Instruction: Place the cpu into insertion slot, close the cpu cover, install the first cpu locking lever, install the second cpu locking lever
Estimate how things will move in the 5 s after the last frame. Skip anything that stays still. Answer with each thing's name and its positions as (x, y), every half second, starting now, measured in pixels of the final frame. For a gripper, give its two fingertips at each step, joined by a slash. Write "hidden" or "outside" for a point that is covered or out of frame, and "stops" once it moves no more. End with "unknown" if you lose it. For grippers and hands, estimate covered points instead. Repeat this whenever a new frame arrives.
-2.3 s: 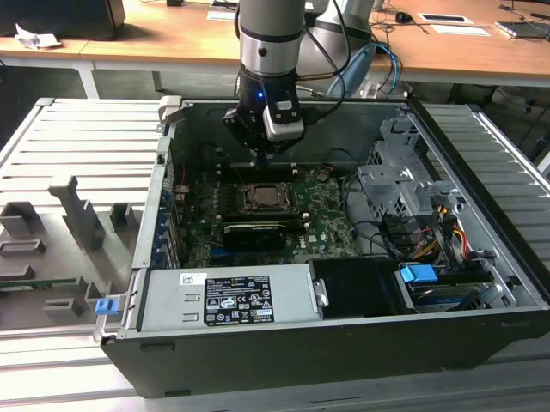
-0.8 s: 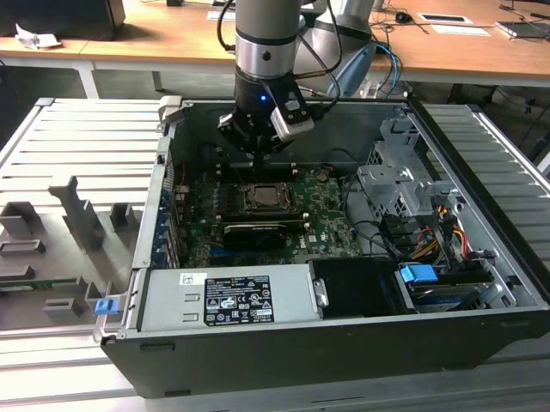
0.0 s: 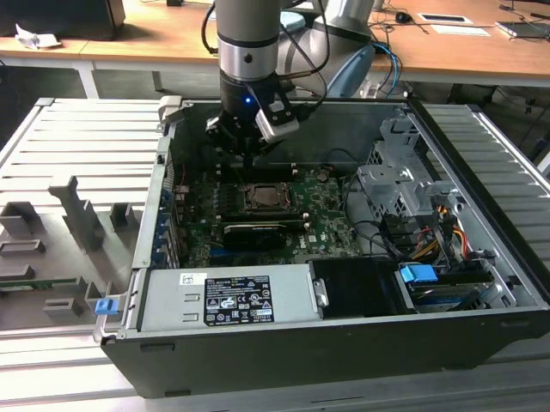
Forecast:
gripper: (248, 173)/(247, 173) (245, 175)/(244, 175) (229, 175)/(229, 175) (224, 175)/(223, 175) (223, 173)/(222, 173) (222, 170)/(222, 170) (222, 168)/(222, 168) (225, 167)/(225, 167) (229, 167)/(229, 167) (232, 167)/(231, 167) (234, 167)/(233, 167)

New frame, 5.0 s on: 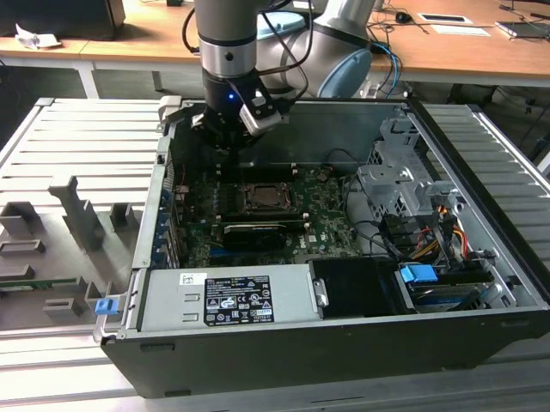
first metal cpu locking lever: (242, 173) (243, 172) (244, 172) (245, 172) (246, 172) (246, 172) (255, 174) (262, 176) stops
gripper: (234, 167)/(233, 167) (236, 167)/(236, 167) (238, 166)/(238, 166) (239, 166)/(239, 166) (240, 166)/(240, 166) (242, 166)/(241, 166) (244, 166)/(243, 166) (245, 166)/(245, 166) stops

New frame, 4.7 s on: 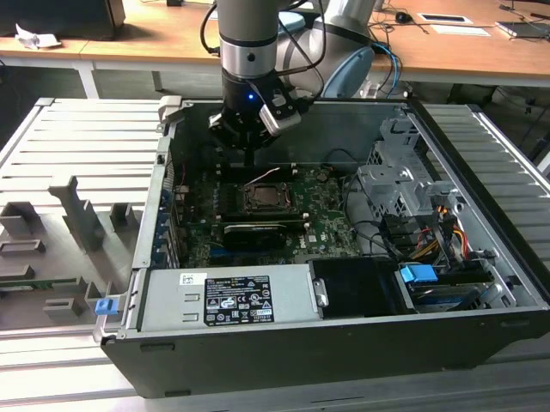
gripper: (249, 166)/(248, 166) (250, 166)/(249, 166) (251, 166)/(250, 166) (252, 168)/(252, 168) (253, 171)/(252, 171) (259, 172)/(258, 172) (261, 173)/(261, 173) (265, 173)/(265, 173) (268, 175)/(268, 175) (270, 177)/(270, 177) (272, 180)/(272, 180)

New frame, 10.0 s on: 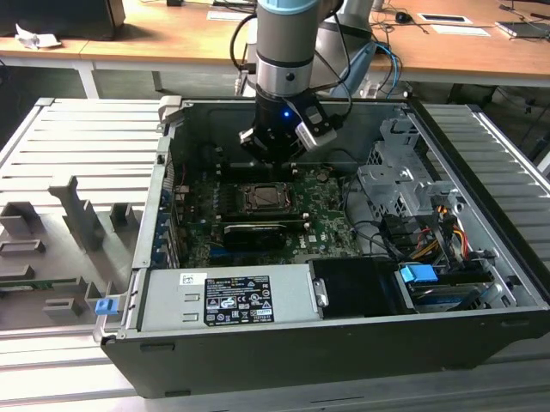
second metal cpu locking lever: (286, 197) (286, 197) (286, 197) (286, 197) (286, 197) (286, 197) (286, 197) (286, 197) (282, 198) (271, 200) (269, 201)

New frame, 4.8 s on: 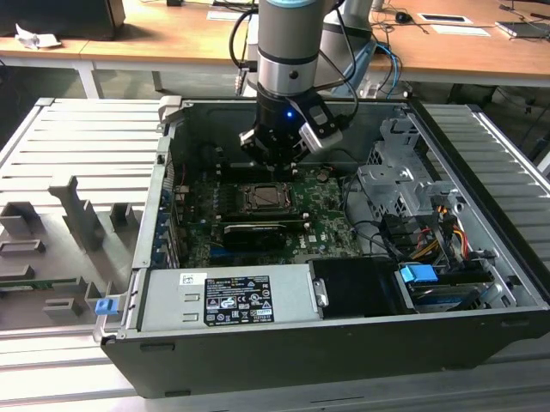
gripper: (277, 182)/(277, 182) (277, 183)/(277, 183) (278, 186)/(277, 186) (278, 195)/(278, 195) (274, 200)/(274, 200) (264, 204)/(264, 204) (262, 207)/(261, 207) (262, 209)/(261, 209) (261, 211)/(260, 211) (254, 210)/(254, 210) (249, 210)/(249, 210)

